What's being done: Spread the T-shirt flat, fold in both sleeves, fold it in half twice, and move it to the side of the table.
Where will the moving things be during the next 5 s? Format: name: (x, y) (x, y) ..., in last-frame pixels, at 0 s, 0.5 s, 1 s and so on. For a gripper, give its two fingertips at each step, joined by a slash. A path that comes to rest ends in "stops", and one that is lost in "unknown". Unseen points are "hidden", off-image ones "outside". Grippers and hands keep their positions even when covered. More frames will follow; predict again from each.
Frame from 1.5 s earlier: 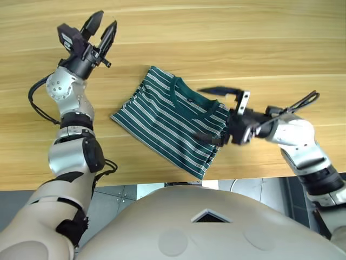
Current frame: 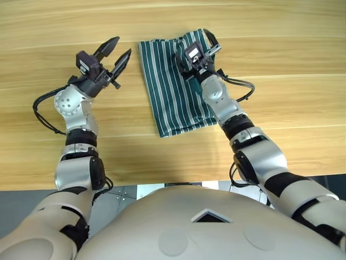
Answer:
green striped T-shirt: (182, 86) (182, 86) (183, 90) (185, 96) (186, 100) (186, 100) (186, 100) (185, 100) (185, 107) (183, 117) (181, 115)
left gripper: (119, 37)/(130, 49) (143, 65)/(151, 81) (149, 90)/(154, 107) (151, 116)/(153, 131) (152, 131)/(153, 148) (154, 131)/(153, 152) (155, 135)/(154, 151) (154, 141)/(153, 147) (154, 149)/(154, 152) (149, 148)/(148, 152) (147, 125)/(148, 129)
right gripper: (204, 29)/(176, 54) (218, 66)/(203, 98) (218, 90)/(210, 123) (215, 111)/(212, 142) (217, 119)/(217, 150) (221, 120)/(220, 145) (216, 132)/(216, 146) (216, 138)/(216, 144) (218, 143)/(219, 146) (222, 150)/(222, 153) (221, 128)/(221, 131)

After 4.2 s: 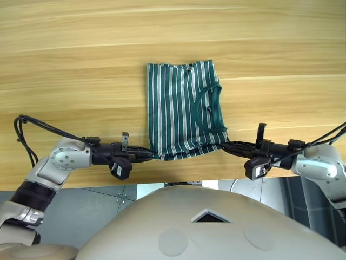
green striped T-shirt: (185, 111) (181, 120) (181, 111) (180, 93) (176, 77) (177, 74) (177, 74) (177, 74) (172, 78) (172, 78) (176, 78)
left gripper: (155, 153)/(155, 156) (144, 145)/(144, 149) (149, 111)/(151, 115) (148, 71)/(150, 75) (145, 60)/(146, 63) (109, 0)/(113, 2) (152, 69)/(158, 78) (153, 76)/(154, 79) (149, 83)/(149, 85) (148, 84)/(148, 87) (145, 78)/(145, 80)
right gripper: (220, 144)/(221, 147) (223, 154)/(223, 157) (220, 112)/(220, 114) (214, 76)/(214, 79) (207, 57)/(205, 61) (265, 15)/(238, 18) (192, 19)/(180, 44) (165, 57)/(163, 63) (157, 73)/(157, 76) (189, 56)/(188, 58) (177, 43)/(176, 46)

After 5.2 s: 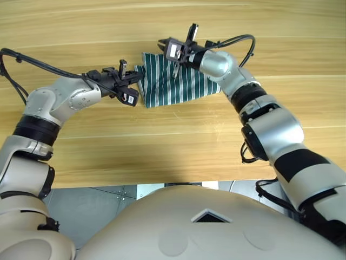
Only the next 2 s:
green striped T-shirt: (177, 77) (177, 77) (230, 80) (282, 83) (324, 86)
left gripper: (143, 73)/(143, 76) (132, 66)/(132, 69) (115, 55)/(116, 58) (98, 45)/(100, 46) (85, 36)/(88, 37)
right gripper: (158, 41)/(158, 44) (161, 76)/(161, 80) (223, 54)/(222, 56) (285, 31)/(283, 32) (335, 13)/(332, 13)

